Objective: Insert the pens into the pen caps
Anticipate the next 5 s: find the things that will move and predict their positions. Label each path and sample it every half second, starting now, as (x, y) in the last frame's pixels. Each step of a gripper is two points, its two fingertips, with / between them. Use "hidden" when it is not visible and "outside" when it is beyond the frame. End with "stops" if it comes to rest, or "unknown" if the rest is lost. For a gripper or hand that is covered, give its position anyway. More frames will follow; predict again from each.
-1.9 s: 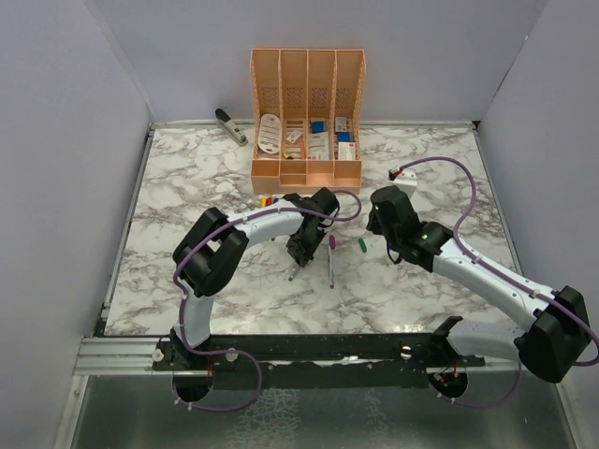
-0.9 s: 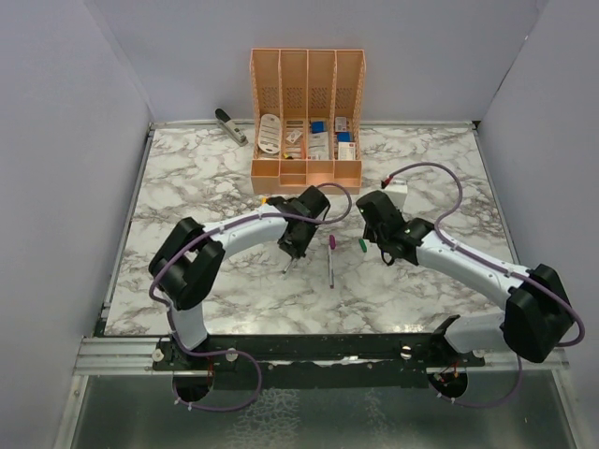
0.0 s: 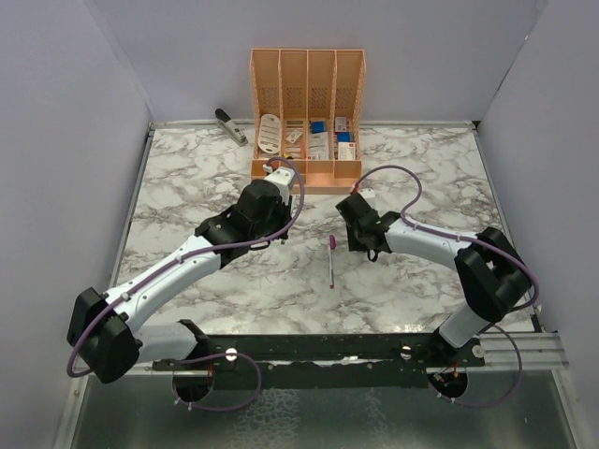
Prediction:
white pen with green tip: (287, 222) (297, 216) (302, 212) (300, 208) (298, 209) (306, 216) (323, 210) (332, 204) stops
green pen cap: hidden hidden (362, 245) (362, 245) hidden (350, 173) (345, 166) (341, 163) (338, 166) (337, 169) (336, 172)
robot's left gripper: (289, 220)/(292, 221) (299, 218)/(302, 219) (302, 212)/(305, 213) (301, 210)/(304, 211) (298, 208)/(301, 209) (306, 218)/(309, 220) (328, 211)/(330, 213) (334, 206)/(336, 207) stops
robot's right gripper: (355, 243)/(367, 241) (358, 239)/(369, 238) (356, 242)/(366, 241) (356, 242)/(364, 241) (359, 240)/(360, 240) (348, 192)/(350, 192) (346, 159)/(347, 158) (343, 158)/(344, 157) (340, 161)/(341, 160) (339, 165)/(340, 164) (337, 167)/(338, 166)

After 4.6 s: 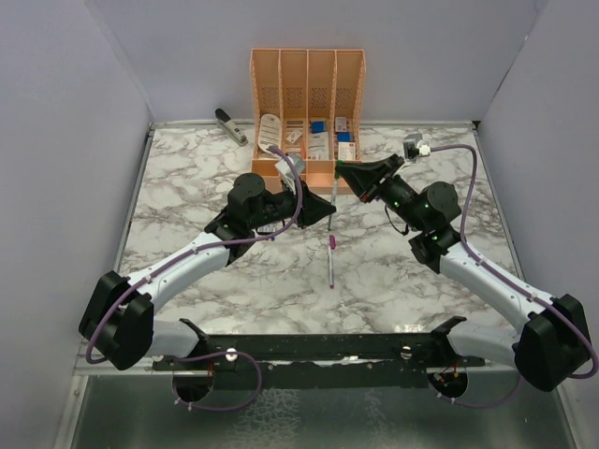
white pen with green tip: (332, 204) (332, 204) (332, 202) (332, 198) (332, 196) (329, 199) (314, 211) (297, 211) hidden hidden (284, 219)
green pen cap: (337, 169) (336, 172) (334, 176) (334, 175) (334, 174) (331, 176) (317, 187) hidden hidden hidden hidden
robot's left gripper: (334, 206)/(336, 207) (334, 206)/(336, 207) (333, 201)/(335, 203) (331, 196)/(333, 197) (332, 193)/(334, 194) (331, 193)/(333, 194) (315, 207)/(317, 207) (295, 209)/(298, 210) (281, 221)/(284, 222) (280, 222)/(283, 222) (282, 216)/(288, 216)
robot's right gripper: (338, 165)/(339, 164) (337, 167)/(338, 166) (335, 173)/(336, 173) (334, 174)/(335, 173) (333, 173)/(334, 173) (332, 173)/(333, 172) (324, 166)/(338, 159) (335, 164)/(351, 158) (338, 172)/(355, 166) (339, 177)/(355, 172) (340, 181)/(357, 175)

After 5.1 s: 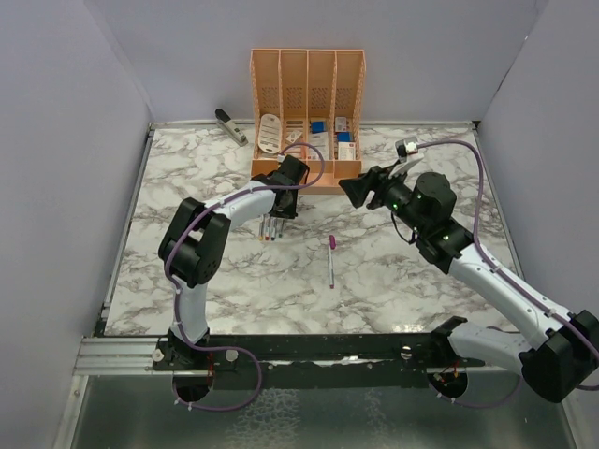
white pen with magenta tip: (330, 267) (330, 267) (330, 267) (330, 267) (330, 267) (330, 267) (330, 267) (330, 264) (318, 239) (327, 202) (335, 188)
robot's left gripper: (282, 216)/(288, 216) (288, 215)/(294, 216) (304, 245)/(311, 247) (286, 247)/(294, 248) (272, 248)/(280, 248) (265, 250)/(274, 250) (264, 250)/(273, 250) (264, 251)/(272, 251) (269, 243)/(275, 243) (294, 222)/(301, 224) (330, 212)/(336, 218)
robot's right gripper: (341, 181)/(357, 175) (351, 186)/(369, 184) (364, 224)/(378, 223) (349, 251)/(360, 248) (329, 255)/(341, 251) (324, 258)/(334, 255) (328, 262)/(335, 260) (326, 259)/(327, 259) (312, 230)/(313, 229) (332, 183)/(333, 183) (335, 182)/(336, 182)

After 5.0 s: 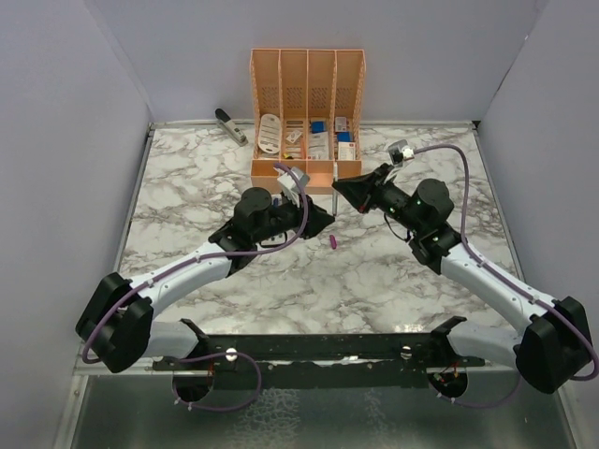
white pen with magenta tip: (335, 188) (333, 190) (332, 193) (332, 193) (325, 193) (307, 200) (295, 210) (300, 215) stops
robot's left gripper: (328, 212)/(335, 218) (336, 209)/(341, 216) (336, 206)/(341, 213) (337, 206)/(341, 211) (335, 205)/(337, 207) (308, 214)/(311, 215) (299, 224)/(302, 225) (303, 231)/(306, 232) stops
robot's right gripper: (334, 183)/(336, 182) (332, 186)/(333, 185) (331, 189)/(332, 188) (330, 190)/(331, 189) (330, 190)/(331, 189) (333, 181)/(341, 177) (338, 220)/(346, 219) (332, 242)/(341, 239) (329, 240)/(340, 237) (328, 240)/(337, 237) (329, 241)/(334, 240)

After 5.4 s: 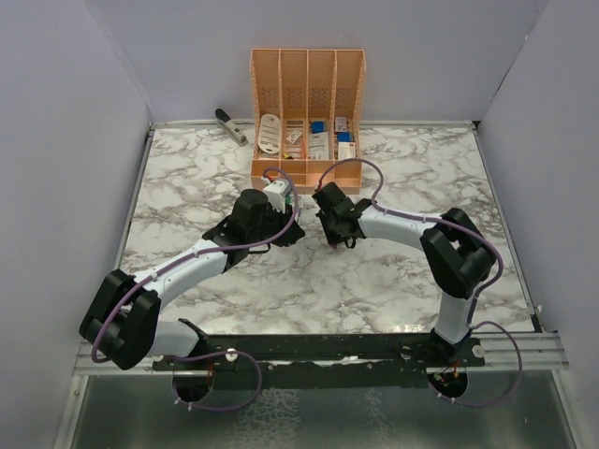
white pen with magenta tip: (299, 215) (306, 212) (326, 209) (336, 206) stops
magenta pen cap: (332, 241) hidden (351, 176) (352, 170) (349, 172) (347, 173) stops
robot's left gripper: (302, 232)/(304, 233) (304, 229)/(307, 230) (328, 221)/(330, 223) (338, 222)/(340, 224) stops
robot's right gripper: (332, 240)/(334, 239) (349, 197)/(351, 197) (350, 175)/(352, 174) (353, 165)/(355, 164) (351, 167)/(352, 167) (347, 171)/(348, 170) stops

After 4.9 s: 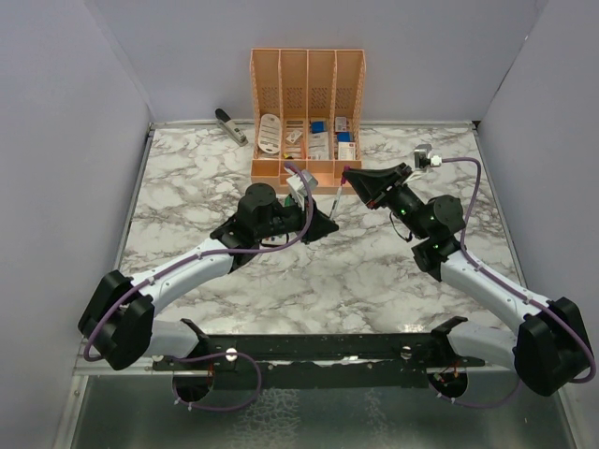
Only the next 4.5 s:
white pen with magenta tip: (334, 206) (334, 206) (334, 206) (334, 205) (332, 203) (330, 199) (328, 193) (318, 196) (304, 203) (291, 219)
magenta pen cap: (344, 175) (344, 175) (344, 175) (342, 179) (338, 180) (336, 176) (330, 169) (319, 173) (306, 180) hidden
robot's left gripper: (337, 224)/(339, 226) (337, 223)/(339, 225) (337, 223)/(339, 225) (338, 221)/(340, 223) (337, 216)/(339, 218) (333, 210)/(335, 212) (333, 203)/(334, 205) (331, 204)/(332, 206) (308, 215)/(311, 216) (289, 231)/(293, 231)
robot's right gripper: (346, 170)/(347, 170) (346, 171)/(347, 170) (345, 171)/(346, 171) (343, 175)/(344, 174) (338, 179)/(339, 179) (335, 175)/(336, 174) (330, 170)/(331, 169) (325, 170)/(326, 169) (323, 171)/(333, 166) (338, 168)/(350, 163)

